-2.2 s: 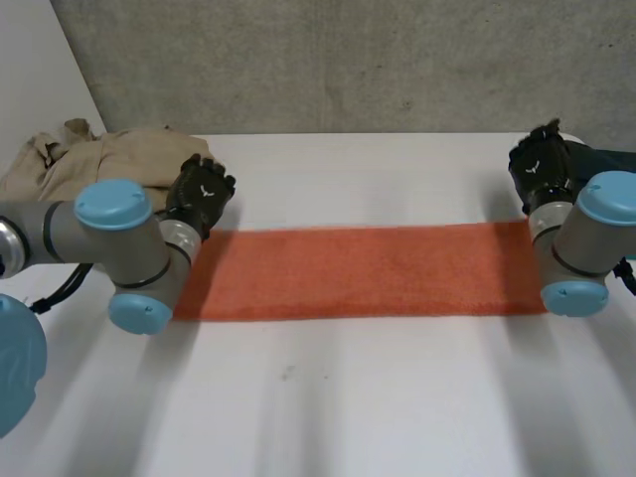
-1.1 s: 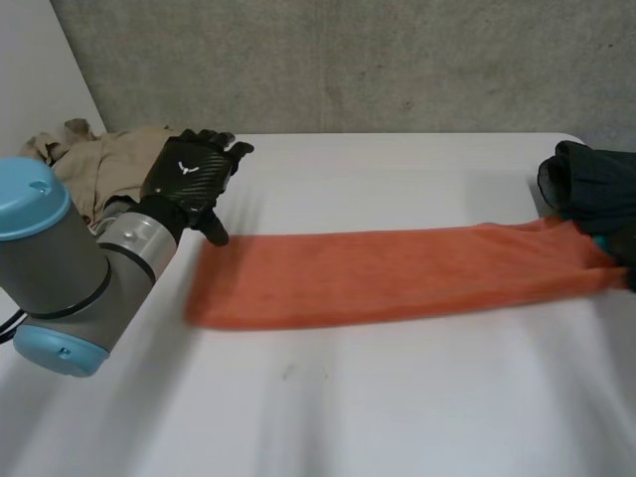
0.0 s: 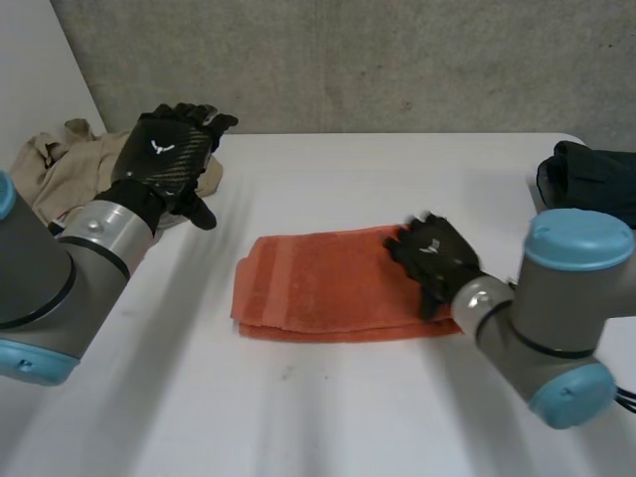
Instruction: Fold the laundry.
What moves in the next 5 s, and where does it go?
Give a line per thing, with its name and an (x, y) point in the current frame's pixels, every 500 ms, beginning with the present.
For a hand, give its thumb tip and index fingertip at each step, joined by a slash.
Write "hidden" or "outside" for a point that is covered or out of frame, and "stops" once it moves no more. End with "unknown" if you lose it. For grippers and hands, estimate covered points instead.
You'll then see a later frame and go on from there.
orange towel: (346, 284) (324, 278) (316, 292) (319, 293) (313, 294) (301, 286) (397, 129) (608, 158) (610, 166) stops
left robot hand: (212, 226)/(237, 121) (218, 226)/(243, 121) (291, 249)/(310, 151) (264, 310)/(279, 228) (335, 258)/(404, 155) (332, 258)/(402, 160) (310, 206)/(376, 98) (321, 217)/(389, 109) (353, 236)/(432, 121) (227, 217)/(276, 127) (101, 198)/(120, 133)
right robot hand: (425, 317)/(387, 243) (308, 314)/(268, 268) (363, 288)/(335, 197) (395, 302)/(353, 228) (361, 361)/(307, 283) (340, 316)/(312, 274) (425, 134)/(406, 84) outside outside outside (504, 263)/(464, 178)

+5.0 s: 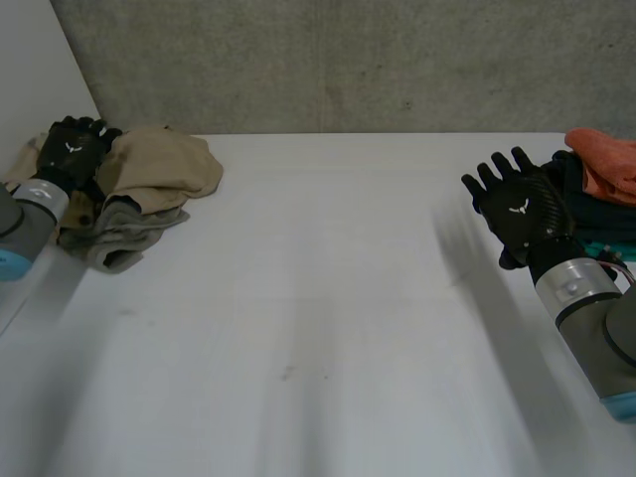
khaki shorts: (113, 175) (113, 175) (116, 182) (118, 183) (119, 181) (174, 170) (393, 207) (415, 298) stops
gray towel: (117, 229) (117, 229) (117, 230) (117, 231) (117, 231) (137, 234) (195, 253) (189, 247) (139, 226) (89, 205) (78, 201)
left robot hand: (101, 198)/(120, 133) (107, 187)/(122, 156) outside outside (133, 209)/(145, 179) (172, 138)/(183, 102) (327, 112)/(343, 59) (261, 210)/(288, 128) (212, 200)/(233, 125) (163, 191)/(177, 122) (251, 256)/(291, 200)
right robot hand: (504, 263)/(464, 178) (506, 275)/(467, 192) (508, 277)/(470, 193) (506, 283)/(468, 198) (501, 290)/(462, 208) (512, 284)/(478, 199) (540, 260)/(523, 167) (528, 284)/(506, 188) (511, 299)/(480, 204) (494, 314)/(454, 220) (468, 371)/(413, 274)

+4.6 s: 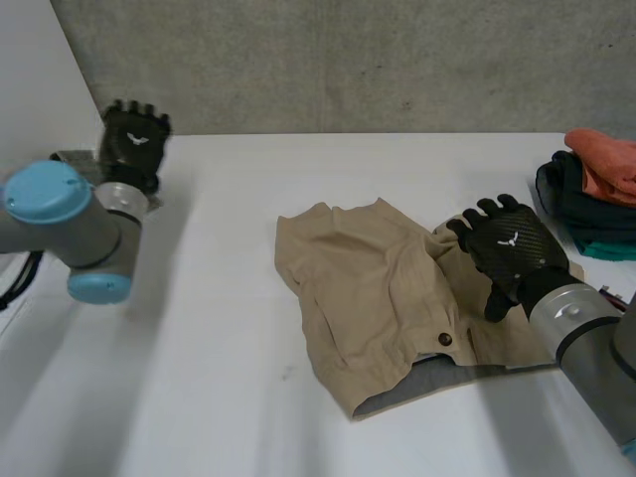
khaki shorts: (415, 298) (415, 298) (417, 266) (402, 181) (399, 267) (395, 266) (391, 265) (392, 262) (402, 119) (402, 214) (384, 222)
left robot hand: (153, 189)/(166, 121) (275, 273)/(322, 220) (289, 198)/(306, 169) (301, 159)/(324, 109) (263, 259)/(282, 193) (262, 266)/(279, 214) (261, 273)/(276, 236) (261, 252)/(274, 226) (205, 53)/(210, 22) (240, 121)/(248, 92) (238, 187)/(248, 157)
right robot hand: (491, 317)/(449, 224) (462, 385)/(404, 287) (455, 264)/(433, 224) (473, 85)/(458, 42) (496, 238)/(470, 161) (464, 248)/(444, 183) (431, 258)/(417, 204) (414, 265)/(401, 236) (511, 66)/(499, 30) (500, 117)/(486, 85) (486, 193)/(468, 145)

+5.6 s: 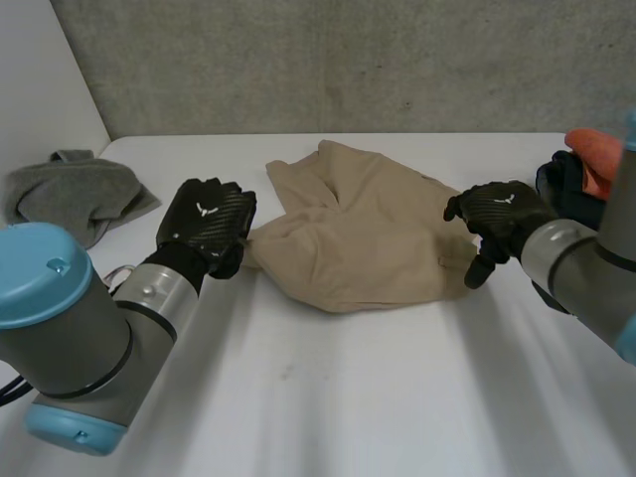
khaki shorts: (362, 232) (356, 218) (352, 208) (354, 190) (373, 213) (374, 110) (347, 161) (335, 301) (332, 335) (326, 334) (314, 327)
left robot hand: (236, 265)/(248, 236) (242, 226)/(253, 198) (247, 200)/(257, 174) (229, 165)/(238, 139) (211, 155)/(220, 126) outside (234, 350)/(249, 315) (225, 409)/(270, 339) (235, 328)/(276, 266) (235, 243)/(248, 219) (187, 255)/(202, 214)
right robot hand: (470, 284)/(447, 217) (440, 290)/(422, 236) (422, 281)/(407, 241) (446, 212)/(430, 181) (488, 151)/(472, 120) outside (452, 302)/(430, 277) (476, 349)/(445, 319) (484, 381)/(449, 348) (481, 368)/(447, 335) (467, 367)/(435, 332)

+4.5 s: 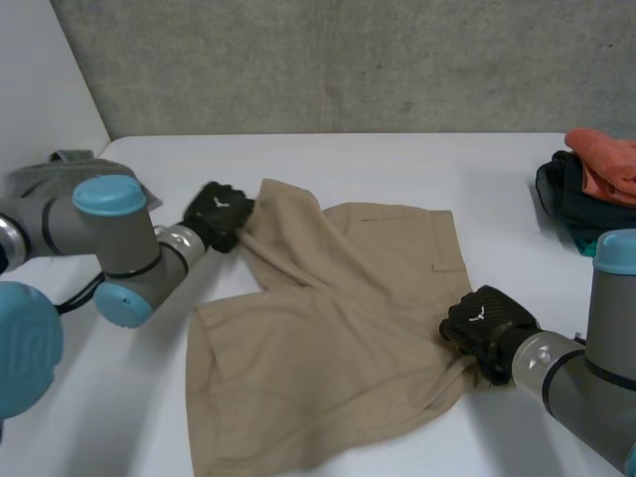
khaki shorts: (326, 334) (314, 327) (314, 312) (328, 296) (342, 281) (352, 270) (346, 276) (341, 281) (337, 285) (332, 289) (332, 296)
left robot hand: (235, 243)/(248, 219) (187, 255)/(202, 214) (225, 435)/(257, 343) (233, 354)/(261, 280) (242, 272)/(264, 218) (249, 213)/(268, 165) (249, 246)/(278, 151) (258, 226)/(283, 126) (266, 206)/(288, 101) (274, 186)/(292, 77) (288, 302)/(305, 221)
right robot hand: (481, 368)/(447, 335) (467, 367)/(435, 332) (451, 310)/(432, 279) (452, 280)/(432, 243) (453, 249)/(432, 206) (456, 243)/(432, 192) (467, 336)/(437, 268) (444, 292)/(414, 218) (420, 248)/(391, 168) (396, 204)/(368, 117) (396, 287)/(369, 227)

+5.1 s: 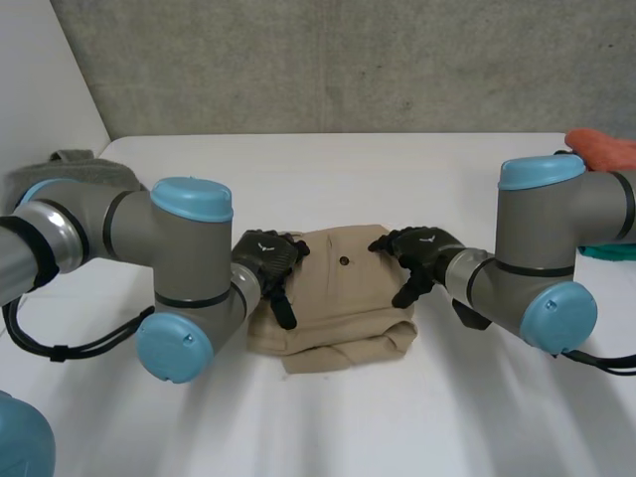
orange towel: (610, 166) (610, 166) (610, 166) (610, 166) (610, 171) (607, 190) (607, 197) stops
khaki shorts: (332, 297) (332, 293) (330, 285) (356, 230) (501, 91) (599, 153) (599, 159) stops
gray towel: (78, 201) (78, 201) (78, 201) (78, 201) (78, 201) hidden (78, 201) hidden (78, 200) (83, 176) (95, 111)
left robot hand: (290, 325)/(307, 249) (307, 213)/(350, 110) (339, 205)/(406, 94) (335, 196)/(396, 87) (325, 126)/(373, 4) (333, 154)/(393, 21) (356, 157)/(419, 28) (304, 128)/(346, 21) (59, 188)/(81, 117) (75, 168)/(84, 136) (75, 62)/(81, 25)
right robot hand: (396, 304)/(370, 248) (393, 296)/(361, 205) (352, 339)/(320, 260) (381, 245)/(363, 199) (523, 66)/(514, 22) outside outside outside (455, 268)/(414, 180) (460, 294)/(419, 207) (461, 295)/(420, 208)

